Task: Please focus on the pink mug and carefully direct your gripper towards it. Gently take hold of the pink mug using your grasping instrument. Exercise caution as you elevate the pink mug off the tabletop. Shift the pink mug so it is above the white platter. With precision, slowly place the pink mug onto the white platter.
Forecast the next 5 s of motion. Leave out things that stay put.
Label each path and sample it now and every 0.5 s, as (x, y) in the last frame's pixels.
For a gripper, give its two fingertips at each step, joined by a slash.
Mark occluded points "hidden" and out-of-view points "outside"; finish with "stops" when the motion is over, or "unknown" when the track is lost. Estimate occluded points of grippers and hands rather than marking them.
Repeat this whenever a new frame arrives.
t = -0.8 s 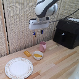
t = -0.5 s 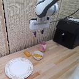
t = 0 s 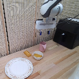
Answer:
pink mug: (43, 47) (43, 47) (43, 47) (43, 47) (43, 47) (43, 47) (43, 46) (43, 41) (41, 36) (35, 35) (30, 36)
gripper: (48, 34)/(41, 34) (51, 35)/(44, 35) (51, 39)/(45, 39) (51, 42)/(45, 43) (50, 45)/(44, 46) (49, 46)/(45, 47) (47, 45)/(47, 45) (47, 40)/(47, 40) (45, 33)/(45, 33) (40, 31)/(40, 31) (34, 34)/(33, 34)

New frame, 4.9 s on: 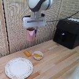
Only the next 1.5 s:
pink mug: (31, 35) (28, 43) (24, 51) (21, 59)
gripper: (35, 33)/(35, 33) (30, 40)/(30, 40) (26, 49)/(26, 49) (25, 55)/(25, 56)

